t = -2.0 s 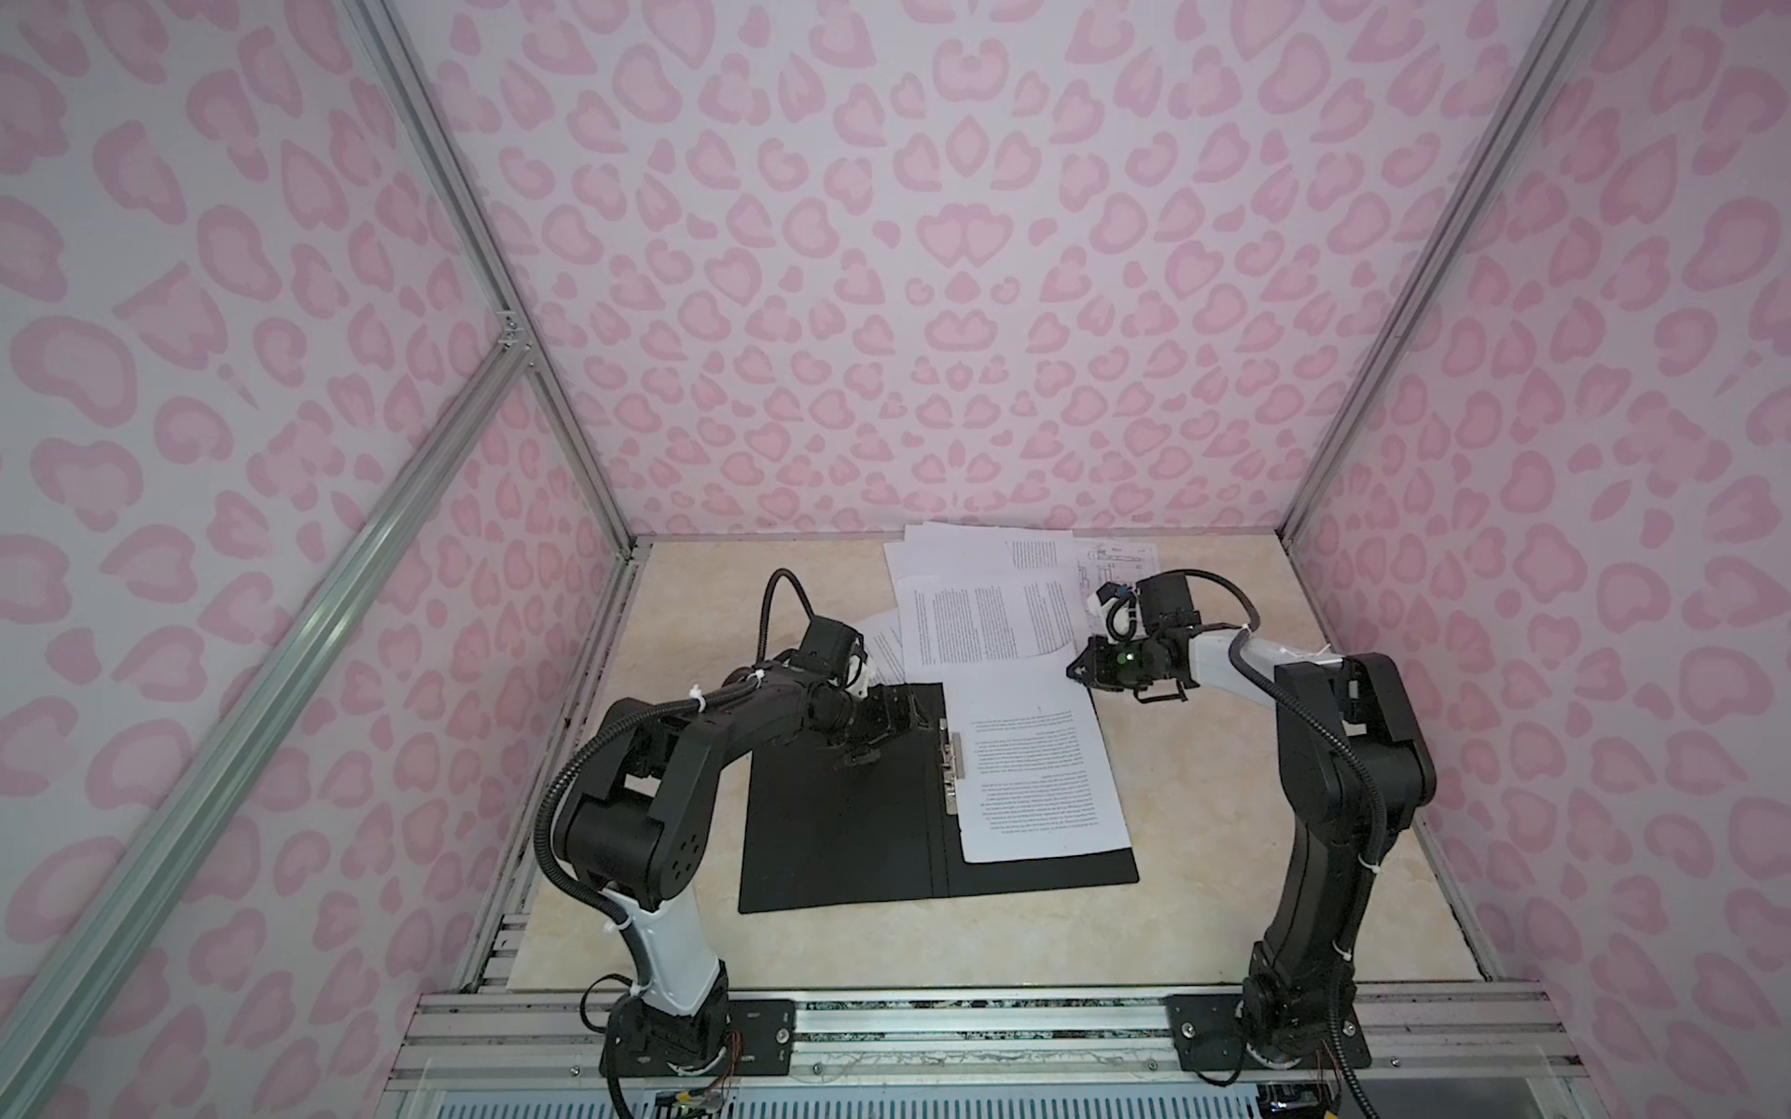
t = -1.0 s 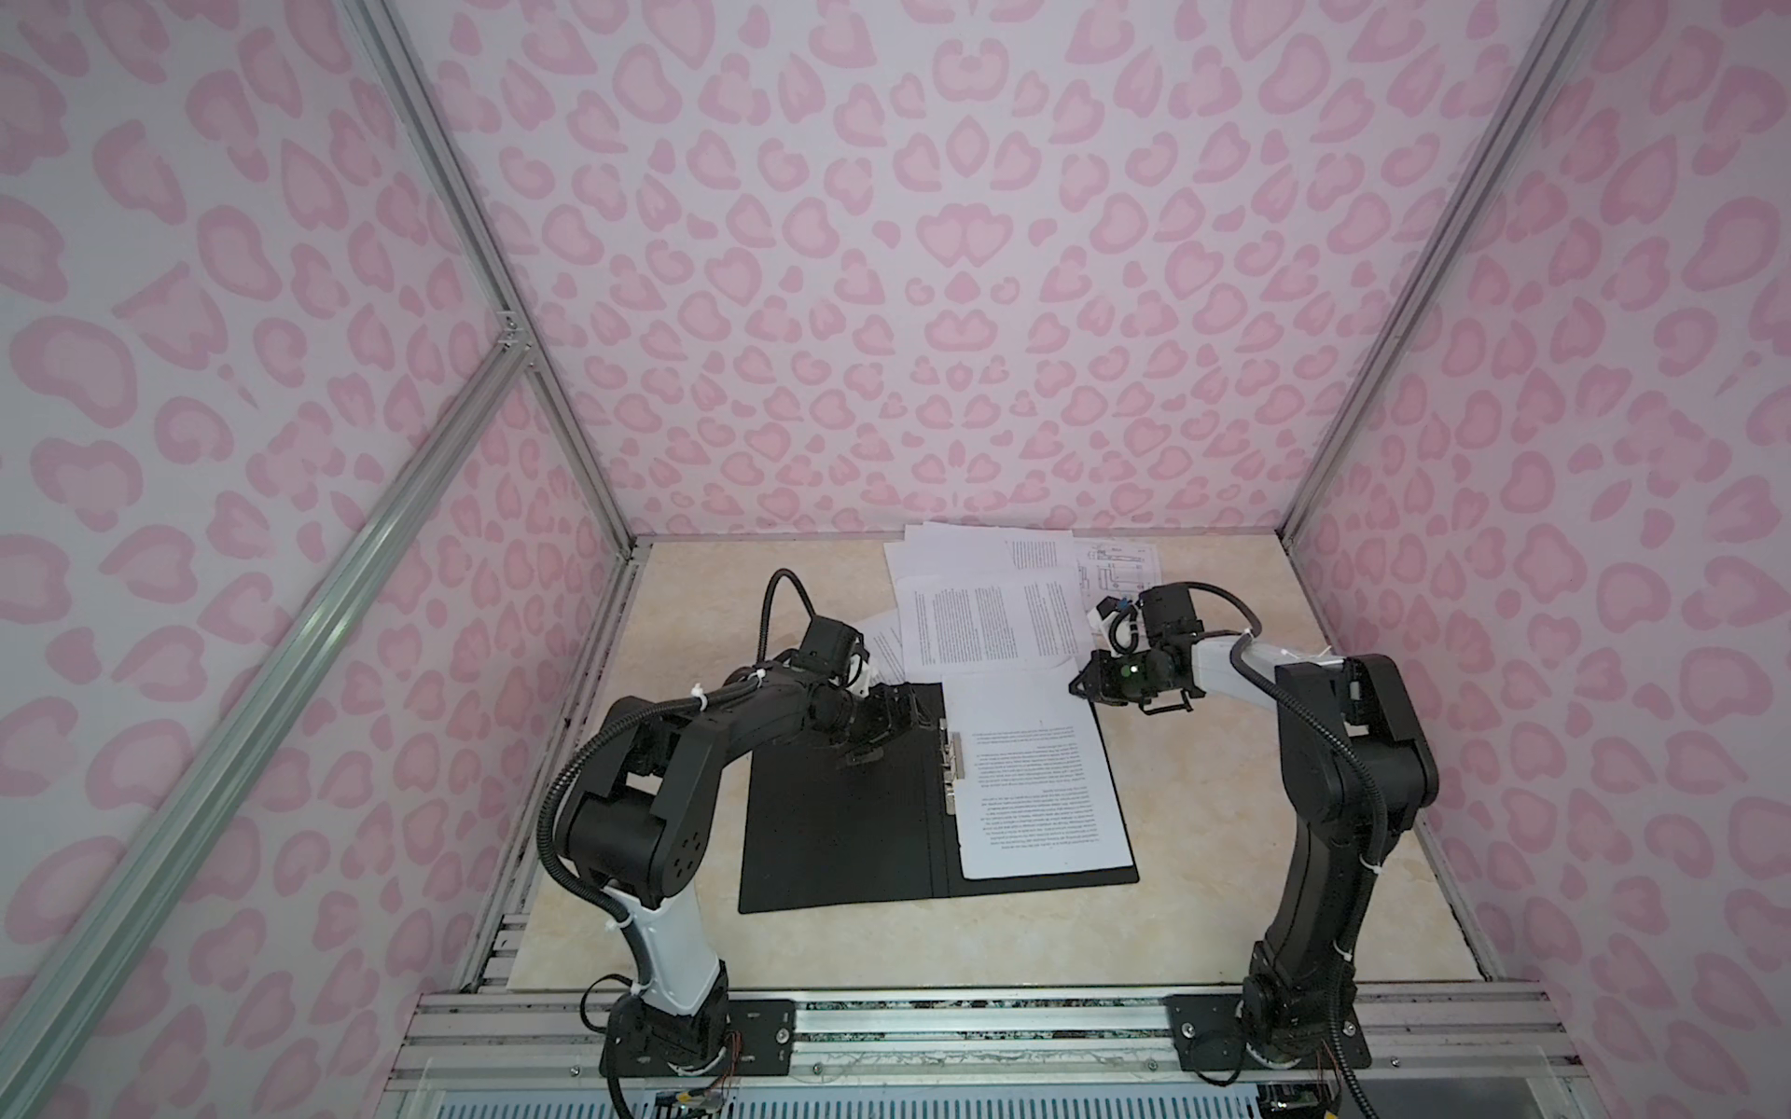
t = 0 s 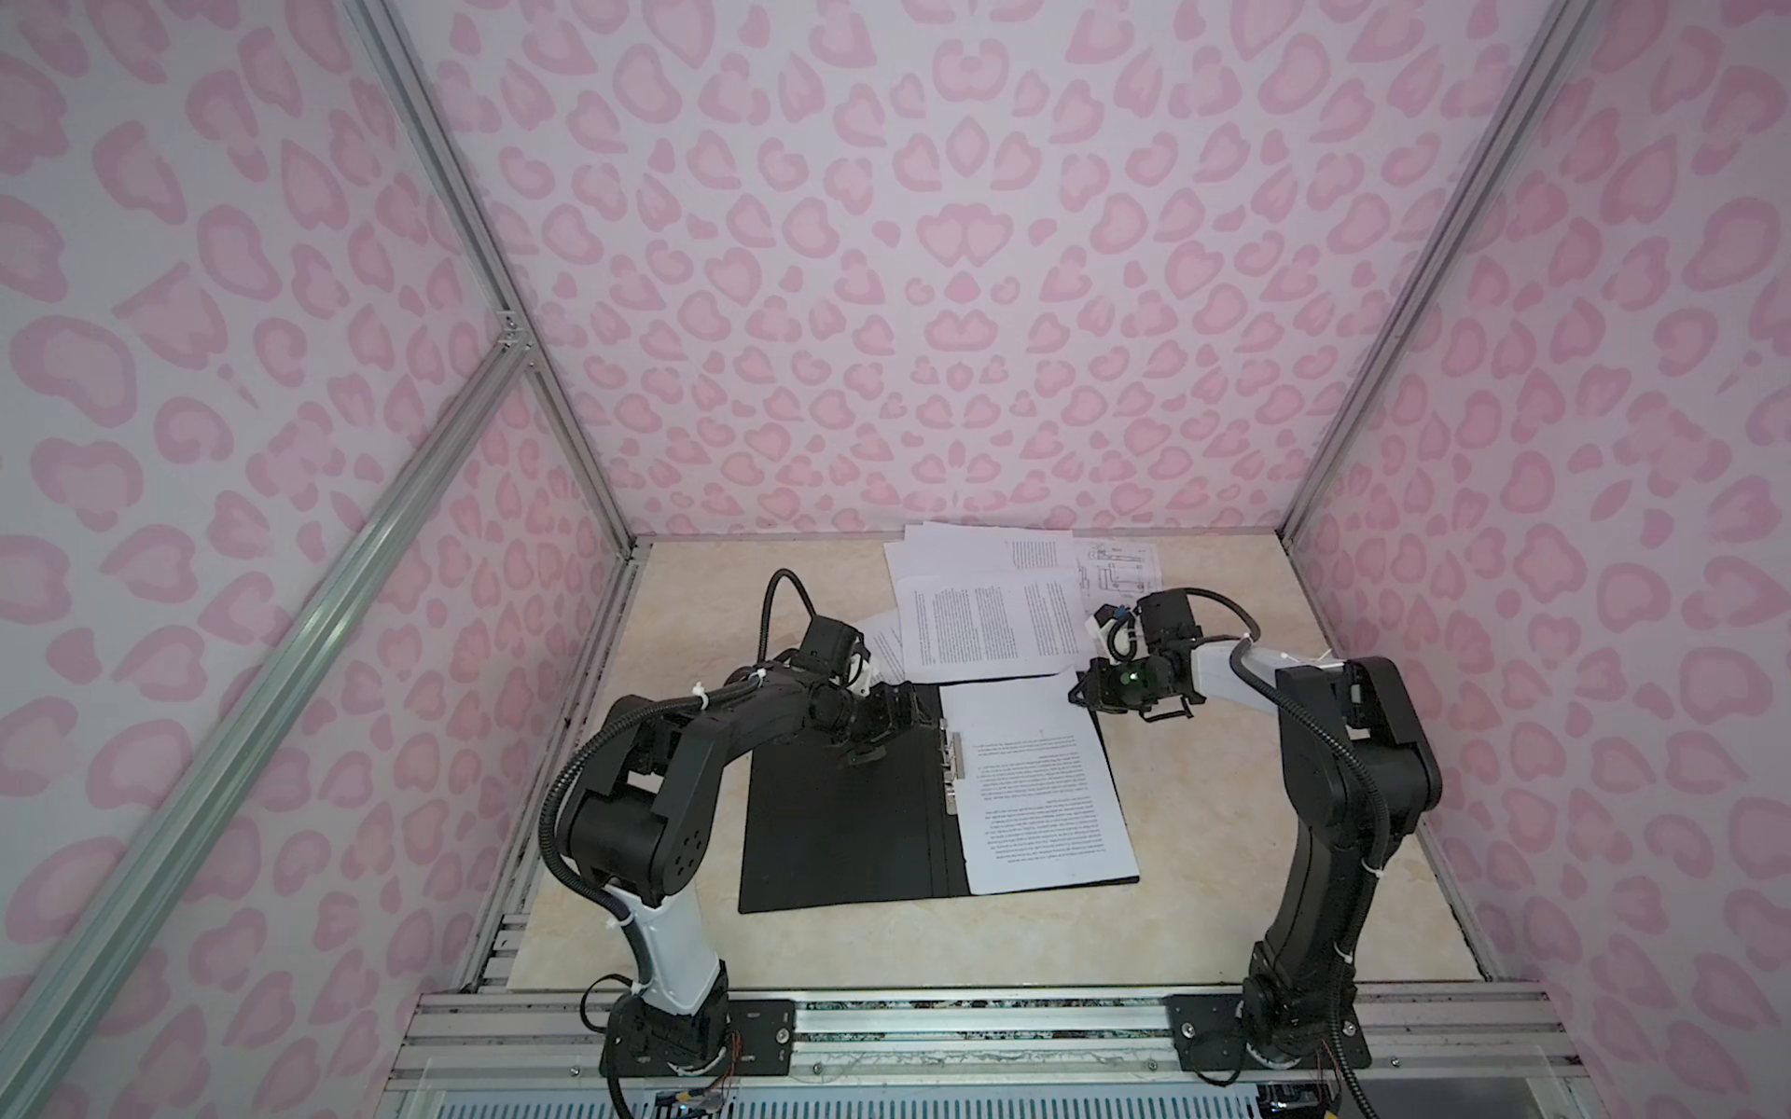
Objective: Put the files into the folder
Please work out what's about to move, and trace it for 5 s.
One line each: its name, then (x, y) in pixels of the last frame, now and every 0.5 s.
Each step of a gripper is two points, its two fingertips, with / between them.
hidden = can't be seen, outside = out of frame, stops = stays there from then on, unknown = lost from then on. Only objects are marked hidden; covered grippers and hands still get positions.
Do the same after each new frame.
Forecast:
robot's left gripper: (884, 759)/(934, 732) (886, 753)/(937, 726) (835, 679)/(890, 649) (915, 648)/(965, 623) (929, 660)/(975, 635) stops
robot's right gripper: (1069, 697)/(1070, 697) (1069, 691)/(1087, 695) (1091, 676)/(1120, 690) (1090, 642)/(1114, 665) (1072, 626)/(1099, 647) (1055, 619)/(1078, 641) (1033, 600)/(1047, 630) (1007, 595)/(1022, 628) (998, 603)/(1018, 639) (1018, 610)/(1038, 648) (1021, 596)/(1038, 633)

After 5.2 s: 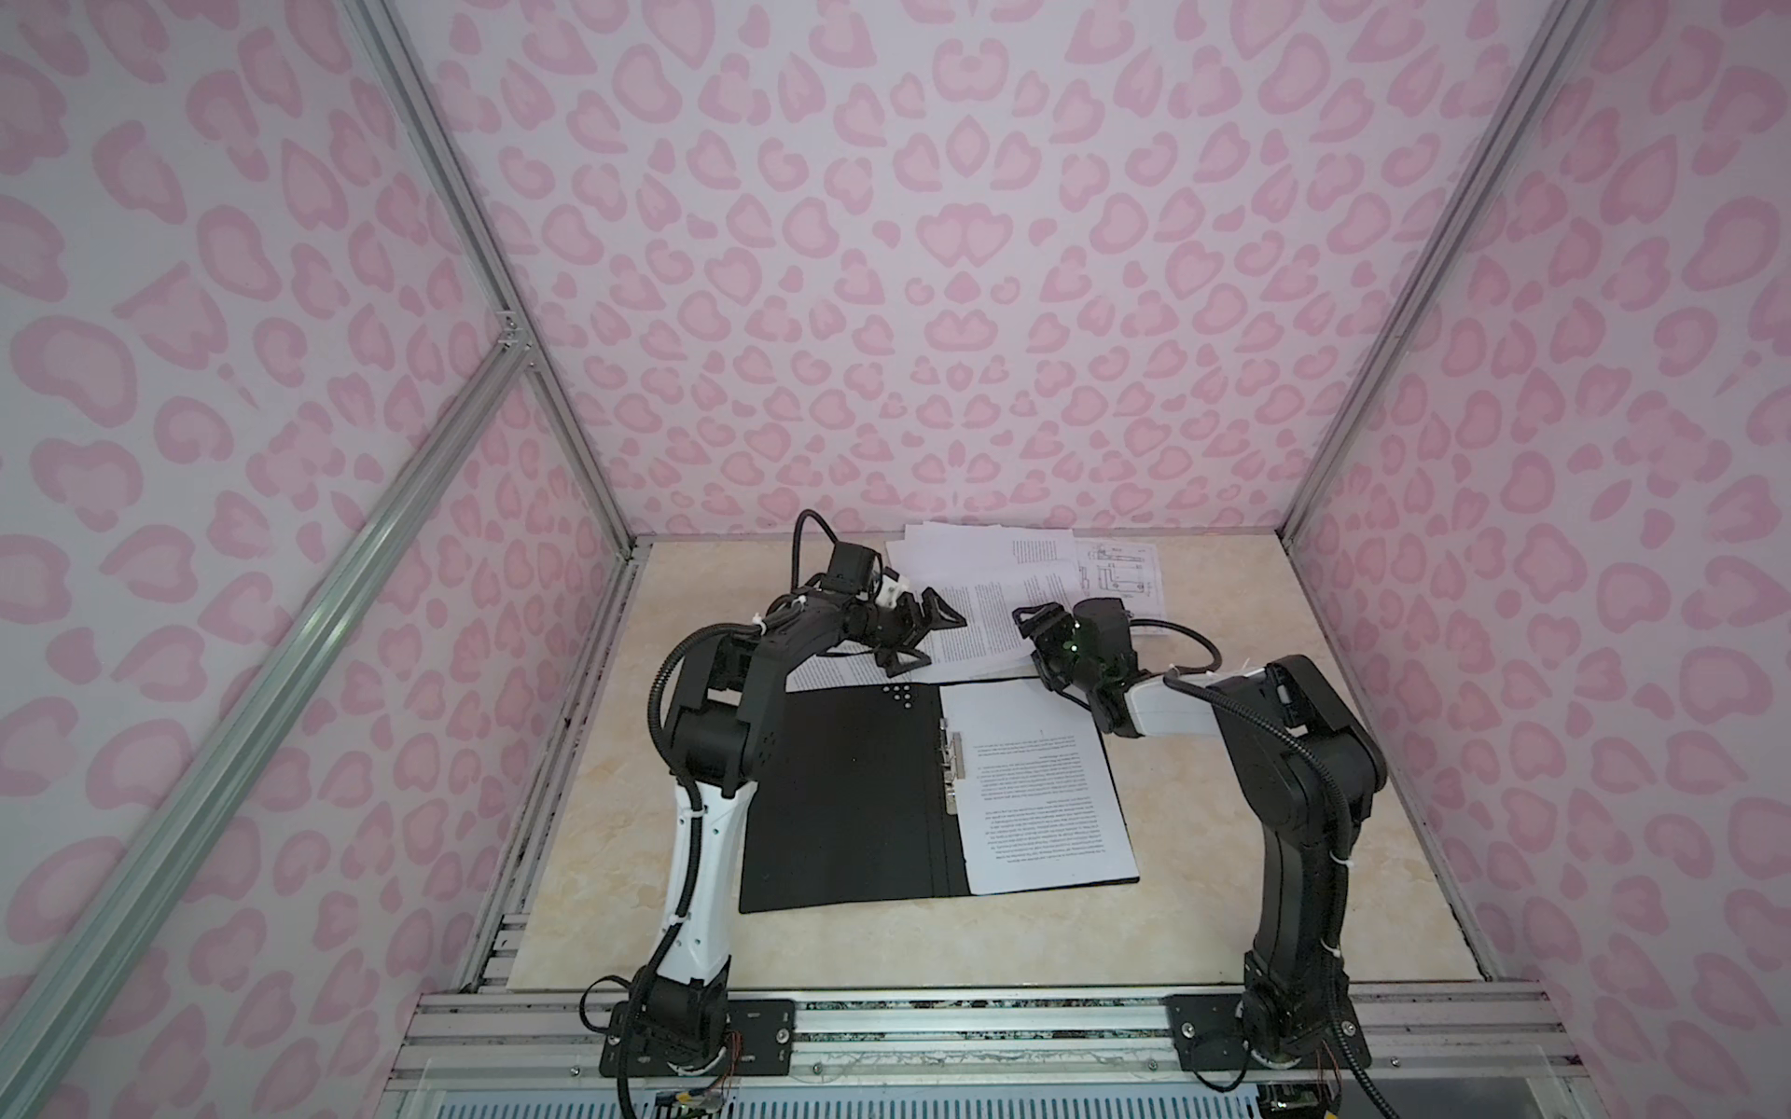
printed text sheet: (988, 618) (988, 618) (988, 617) (998, 597) (1004, 587) (997, 668) (1055, 753) (1064, 763) (1048, 767) (1035, 771) (1035, 775)
robot's left gripper: (930, 664)/(965, 628) (930, 663)/(964, 627) (925, 626)/(962, 590) (890, 620)/(937, 609) (804, 576)/(868, 585) (770, 656)/(839, 675) (779, 675)/(848, 704) (784, 677)/(852, 706) stops
robot's right gripper: (1017, 610)/(1032, 645) (1016, 630)/(1024, 650) (1019, 635)/(1019, 635) (1024, 574)/(1025, 575) (1011, 558)/(1012, 559) (1037, 642)/(1038, 643) (1099, 713)/(1101, 712) (1099, 724)/(1101, 724) (1077, 725)/(1078, 725) stops

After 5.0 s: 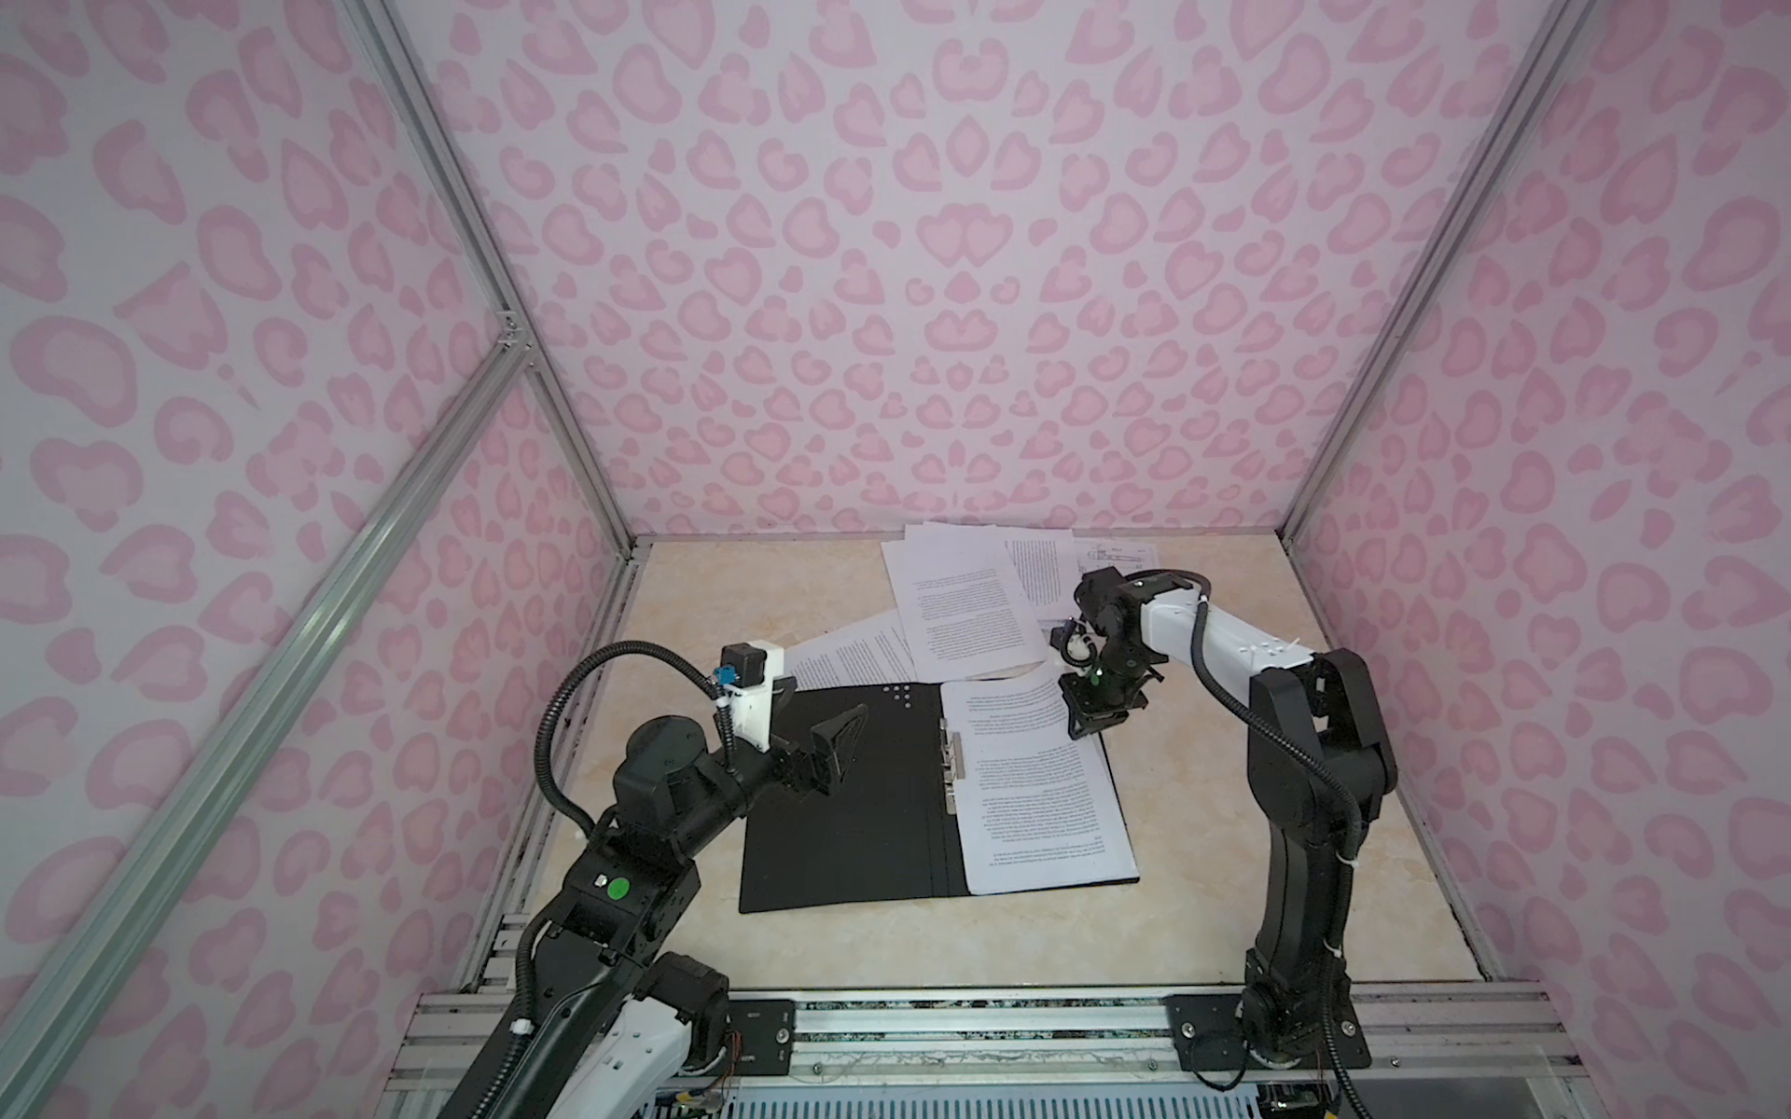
robot's left gripper: (796, 680)/(863, 708) (774, 685)/(844, 695) (803, 760)/(865, 746) (808, 801)/(866, 776) (735, 703)/(775, 665) (728, 666)/(762, 639) (751, 665)/(779, 640) (754, 685)/(782, 657) (757, 689)/(784, 659) (760, 665)/(781, 642) (764, 666)/(785, 650)
robot's right gripper: (1072, 735)/(1079, 734) (1075, 729)/(1136, 722) (1100, 787)/(1143, 803) (1073, 787)/(1125, 808) (1051, 759)/(1099, 773) (1035, 754)/(1081, 766) (1031, 755)/(1075, 765) stops

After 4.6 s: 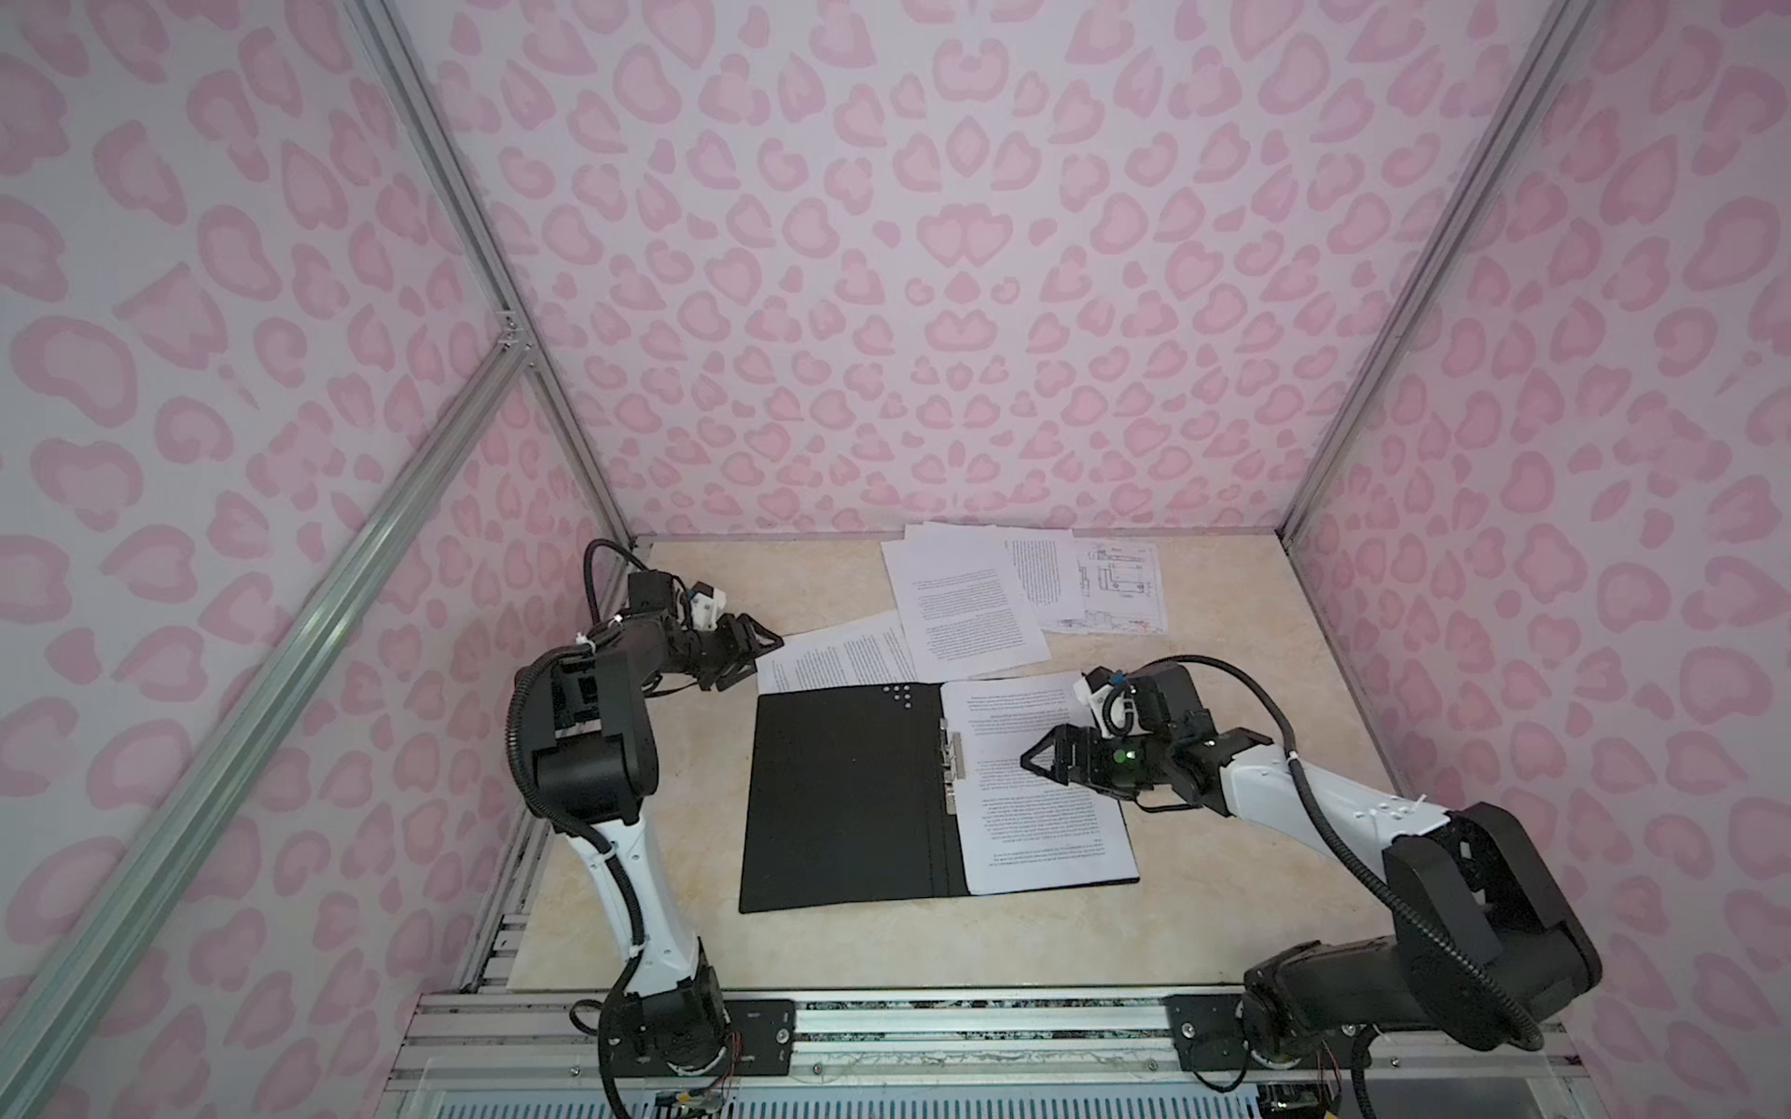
printed text sheet: (842, 666) (842, 666) (842, 666) (820, 642) (786, 610) (863, 593) (972, 604) (954, 684) (926, 750) stops
robot's left gripper: (762, 663)/(783, 641) (763, 667)/(782, 653) (766, 657)/(777, 649) (759, 644)/(760, 643) (699, 504)/(700, 503) (900, 502)/(901, 501) (963, 533)/(964, 532) (849, 723)/(850, 722) (818, 771)/(820, 770) stops
robot's right gripper: (1023, 760)/(1067, 773) (1023, 759)/(1067, 773) (1024, 760)/(1067, 774) (1029, 753)/(1073, 765) (1051, 726)/(1100, 735) (1116, 683)/(1159, 711) (1112, 672)/(1155, 698) (1033, 729)/(1080, 744) (988, 758)/(1028, 780) (962, 764)/(979, 781) (959, 766)/(961, 769)

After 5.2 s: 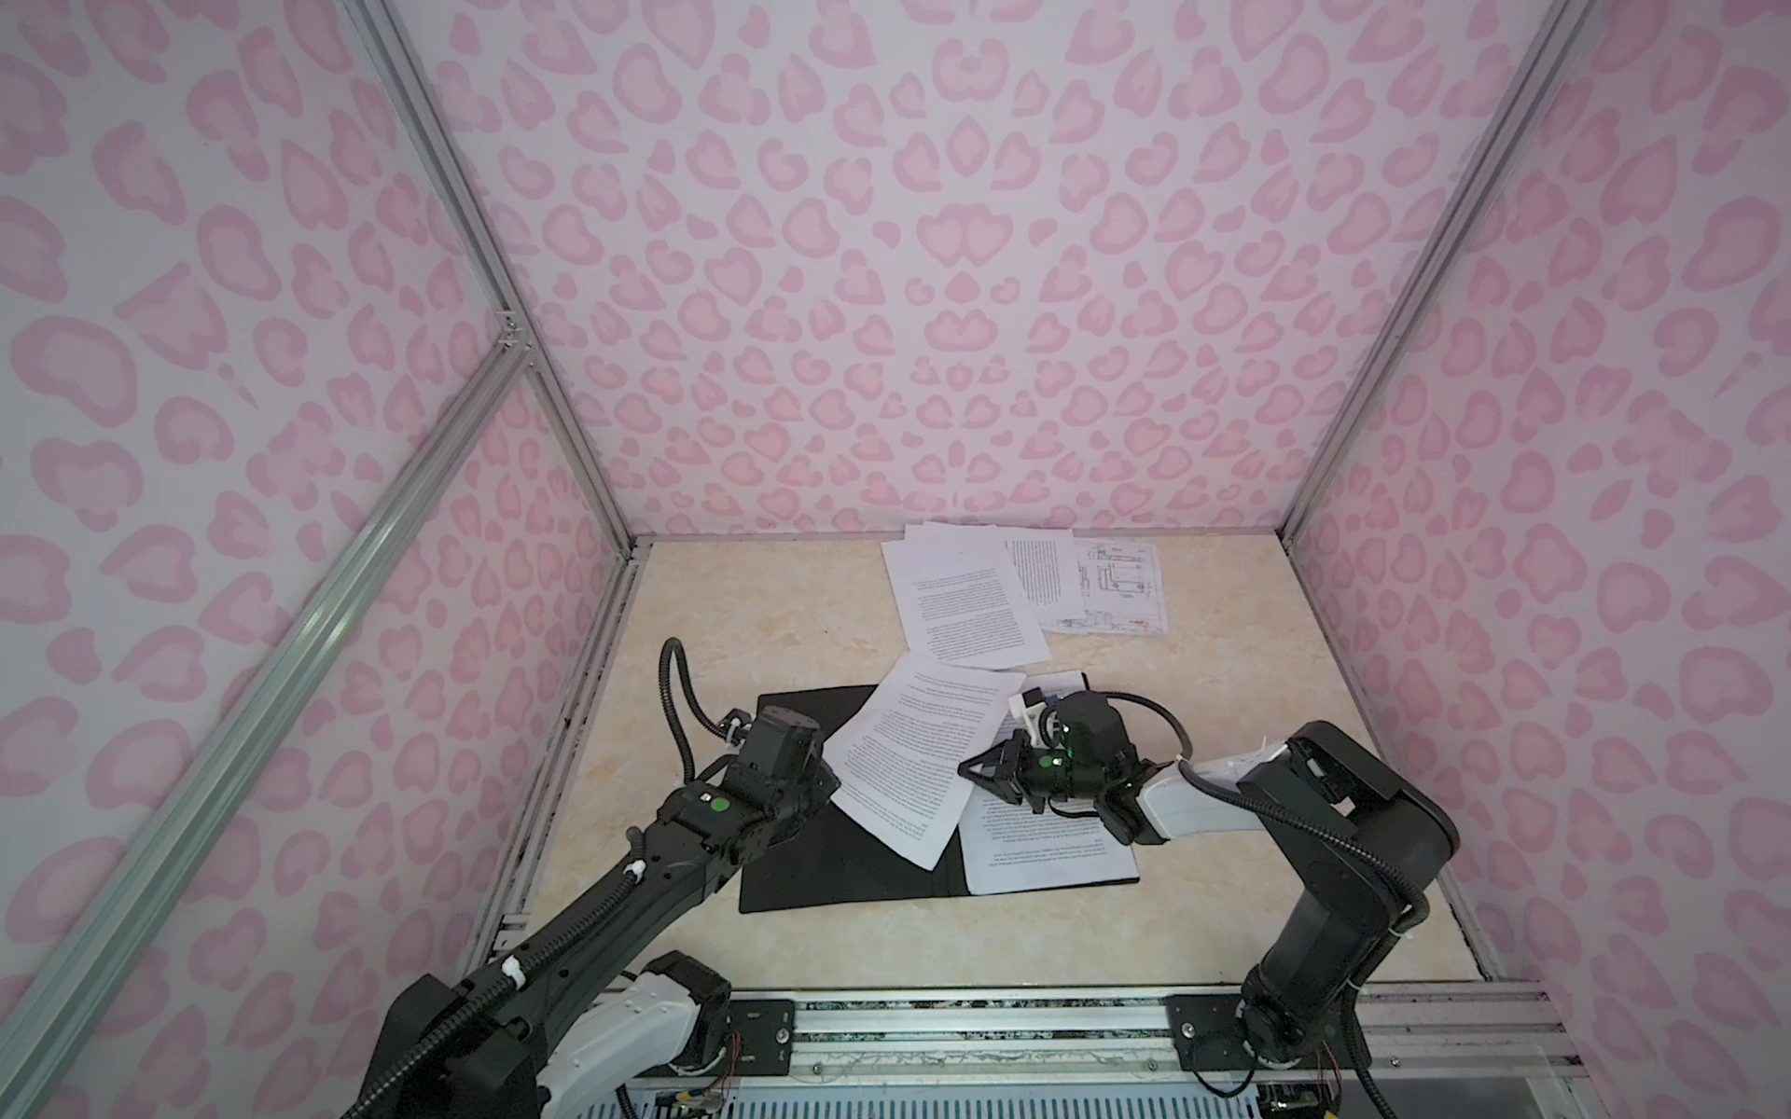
printed text sheet: (921, 753) (984, 725) (1057, 744) (1063, 759) (1047, 770) (1038, 774) stops
robot's left gripper: (818, 779)/(819, 778) (798, 712)/(863, 693) (821, 737)/(884, 735) (836, 742)/(895, 750) (838, 746)/(896, 753) (838, 746)/(897, 753) (838, 747)/(897, 753) (838, 747)/(897, 753) (838, 746)/(896, 753) (824, 738)/(882, 739) (822, 731)/(880, 721)
robot's right gripper: (959, 767)/(960, 768) (1021, 715)/(1022, 716) (1111, 742)/(1112, 742) (1103, 758)/(1104, 758) (1086, 761)/(1087, 761) (1086, 766)/(1087, 766) (1083, 769)/(1085, 769) (1080, 771)/(1086, 772) (1066, 770)/(1114, 773) (1129, 698)/(1201, 704) (1134, 641)/(1187, 659)

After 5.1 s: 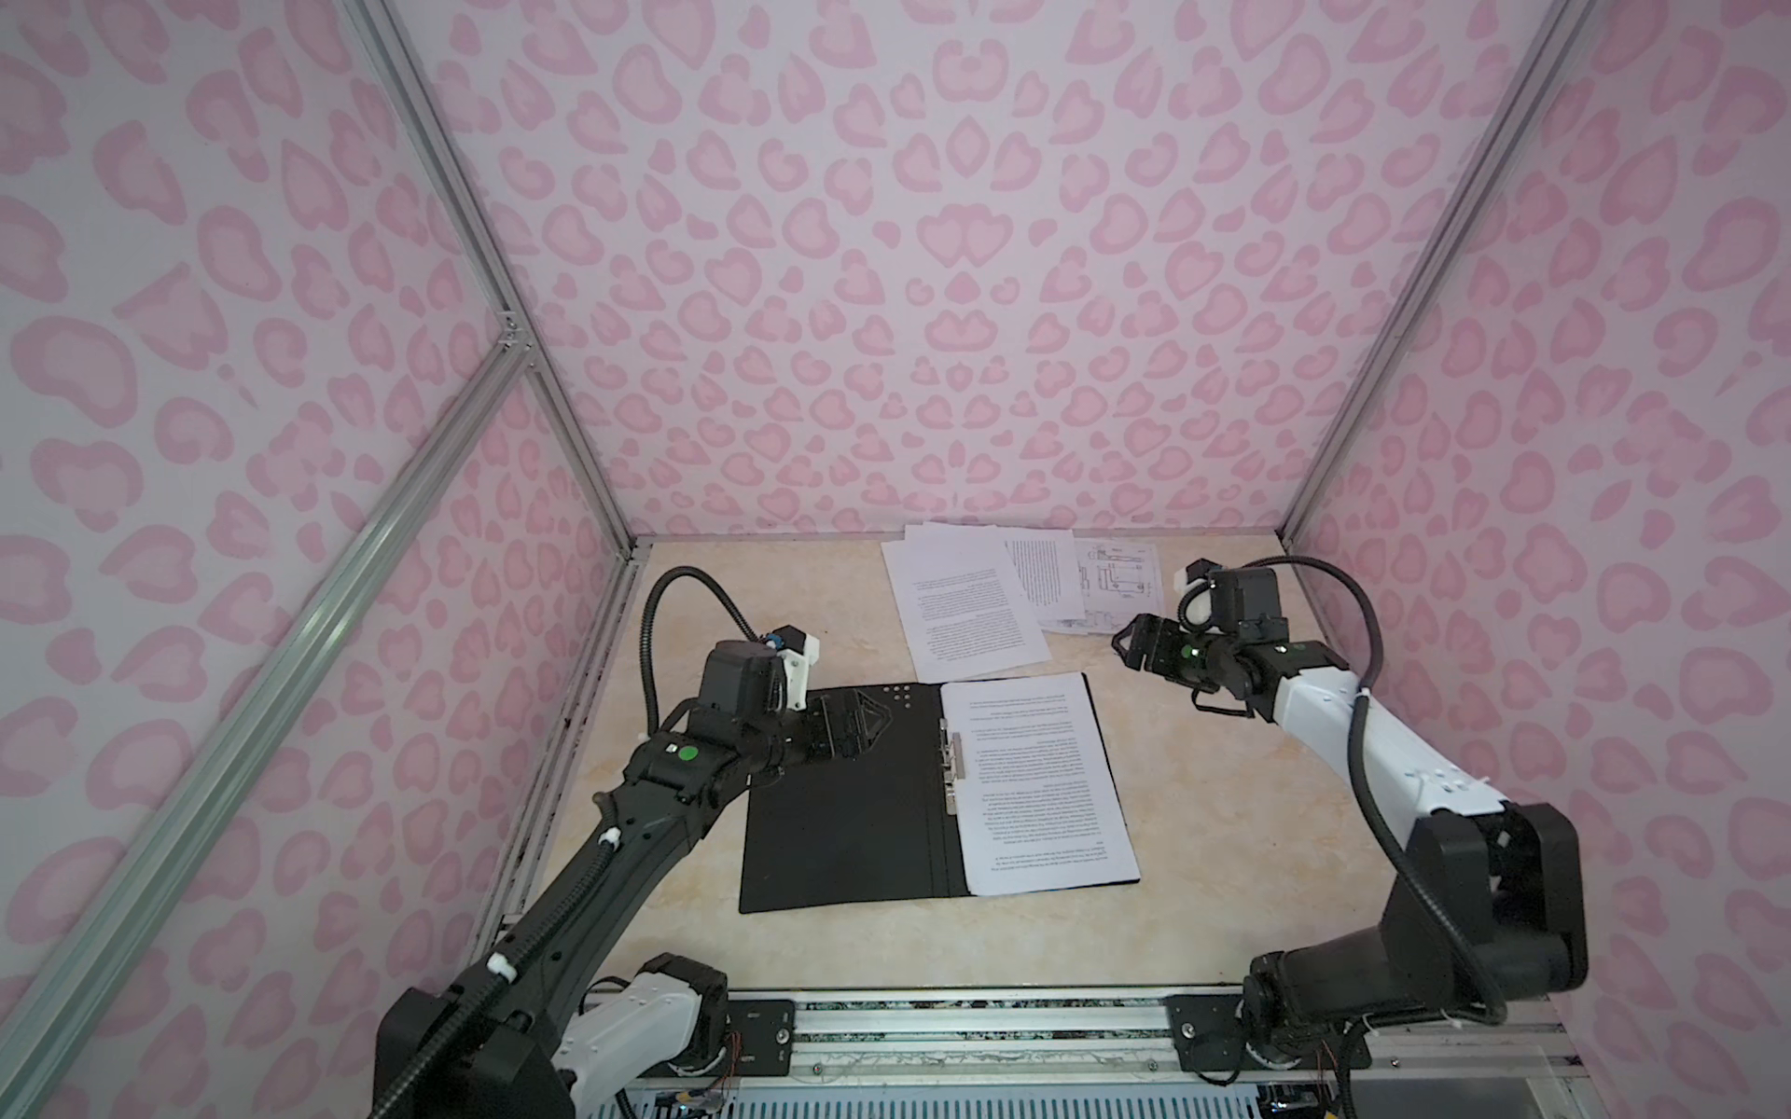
printed text sheet: (963, 604) (963, 604) (963, 604) (963, 602) (965, 599) (969, 598) (972, 596) (987, 587) (1010, 573) (1019, 573) (1021, 646)
robot's left gripper: (830, 728)/(887, 714) (881, 649)/(919, 631) (907, 644)/(935, 628) (916, 647)/(938, 632) (919, 648)/(939, 635) (919, 649)/(939, 636) (916, 646)/(938, 633) (888, 637)/(926, 628) (848, 566)/(903, 573) (832, 572)/(889, 576) (820, 658)/(877, 655)
robot's right gripper: (1115, 639)/(1162, 655) (1036, 597)/(1067, 606) (1013, 601)/(1042, 609) (996, 604)/(1021, 614) (989, 575)/(1008, 586) (993, 563)/(1008, 572) (1005, 579)/(1006, 580) (1013, 553)/(1013, 553) (1018, 546)/(1018, 546) (1018, 540)/(1019, 541) (1077, 632)/(1078, 632)

